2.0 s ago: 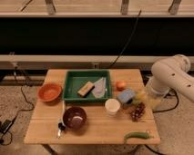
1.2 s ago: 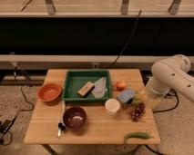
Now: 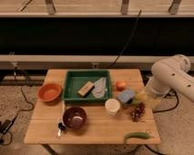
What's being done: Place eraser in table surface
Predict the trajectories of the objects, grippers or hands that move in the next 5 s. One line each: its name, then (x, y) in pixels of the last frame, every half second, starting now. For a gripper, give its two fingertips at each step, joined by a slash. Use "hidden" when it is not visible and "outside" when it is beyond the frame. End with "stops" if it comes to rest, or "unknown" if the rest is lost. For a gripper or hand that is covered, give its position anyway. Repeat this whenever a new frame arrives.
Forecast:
robot's right gripper: (149, 111)/(144, 93) (149, 111)/(144, 93) (149, 110)/(144, 92) (131, 94)/(126, 79) (114, 86)/(108, 72) (103, 88)/(95, 75) (96, 89)/(86, 77) (96, 89)/(87, 78) (96, 89)/(87, 78) (96, 89)/(87, 78) (94, 89)/(84, 79)

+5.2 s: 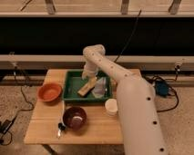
wooden eraser with black felt: (86, 89) (86, 89) (87, 89) (87, 89) (87, 88) (86, 86) (82, 91) (81, 101) (83, 108) (88, 114) (91, 120)
robot's right gripper: (92, 90)/(82, 81) (90, 93)/(80, 86) (91, 95)/(81, 88) (88, 93)/(85, 91) (87, 91)/(86, 90) (86, 85)/(85, 84) (82, 92)/(81, 91) (79, 103)/(78, 102) (83, 108)/(82, 107) (89, 112)/(88, 111) (92, 118)/(91, 117)

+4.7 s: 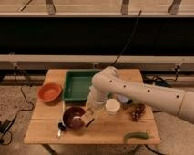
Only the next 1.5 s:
wooden eraser with black felt: (90, 117) (92, 122) (95, 123) (97, 123)
robot's right gripper: (90, 116)/(89, 115) (93, 120)/(92, 119) (101, 128)/(92, 117) (105, 129)/(94, 116)

